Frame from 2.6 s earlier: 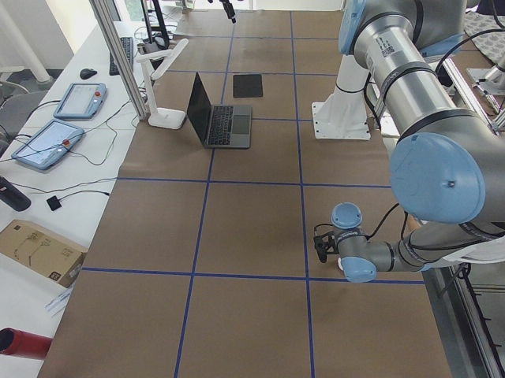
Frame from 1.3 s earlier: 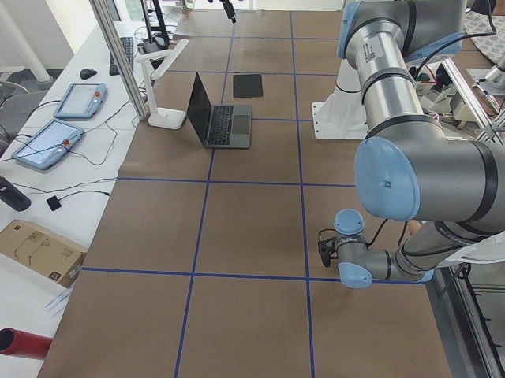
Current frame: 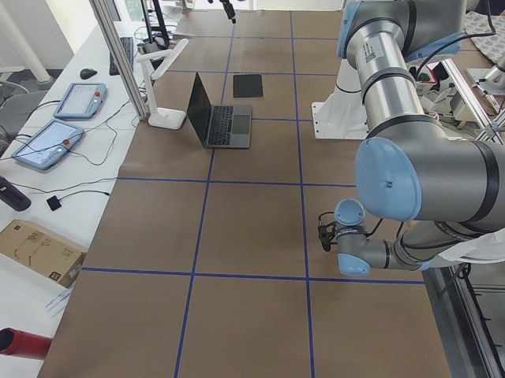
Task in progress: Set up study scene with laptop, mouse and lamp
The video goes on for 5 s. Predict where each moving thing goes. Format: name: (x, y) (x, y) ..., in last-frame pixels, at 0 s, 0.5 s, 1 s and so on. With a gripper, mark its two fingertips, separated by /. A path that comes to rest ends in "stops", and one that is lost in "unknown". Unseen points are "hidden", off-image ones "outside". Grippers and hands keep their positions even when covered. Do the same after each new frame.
white computer mouse: hidden hidden hidden hidden (276, 140) (259, 112) (251, 96) (245, 82) (248, 83) (250, 84) (251, 85)
robot's left gripper: (354, 254)/(349, 240) (351, 225)/(347, 212) (327, 197)/(323, 185) (296, 173)/(293, 160) (275, 145)/(273, 133) (257, 117)/(257, 107) (245, 96)/(246, 88) (244, 88)/(244, 81) (248, 86)/(248, 80) (251, 89)/(250, 82) (251, 91)/(250, 83)

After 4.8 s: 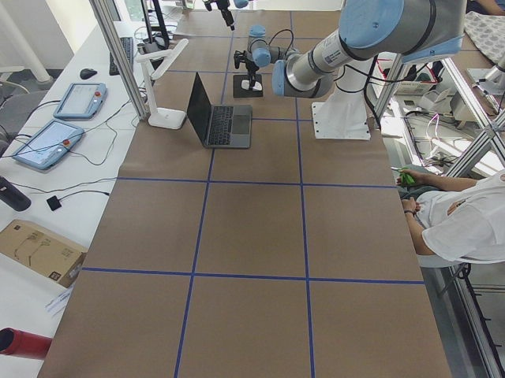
robot's left gripper: (251, 90)/(250, 83) (251, 91)/(250, 81) (250, 89)/(249, 78) (253, 108)/(253, 96) (248, 140)/(253, 125) (229, 188)/(239, 171) (221, 235)/(231, 212) (220, 248)/(228, 223) (222, 246)/(230, 222) (227, 259)/(235, 234) (225, 260)/(233, 234)
robot's right gripper: (234, 31)/(230, 27) (234, 31)/(230, 27) (234, 31)/(229, 27) (233, 30)/(229, 26) (232, 29)/(229, 25) (236, 23)/(233, 18) (248, 20)/(245, 14) (249, 19)/(247, 13) (250, 17)/(247, 11) (258, 16)/(254, 10) (258, 16)/(255, 10)

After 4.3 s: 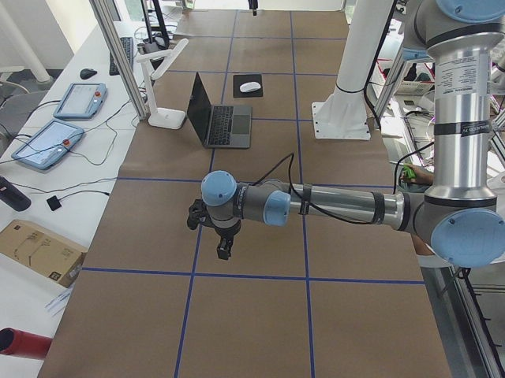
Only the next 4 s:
robot's left gripper: (228, 254)/(235, 229) (225, 260)/(233, 234) (225, 258)/(233, 233) (230, 252)/(238, 227) (231, 254)/(238, 228) (238, 265)/(240, 237) (242, 267)/(240, 239) (233, 266)/(233, 238) (231, 264)/(232, 236)
robot's right gripper: (255, 16)/(252, 11) (258, 16)/(255, 10) (258, 15)/(255, 8) (259, 7)/outside (259, 3)/outside (263, 5)/outside stops

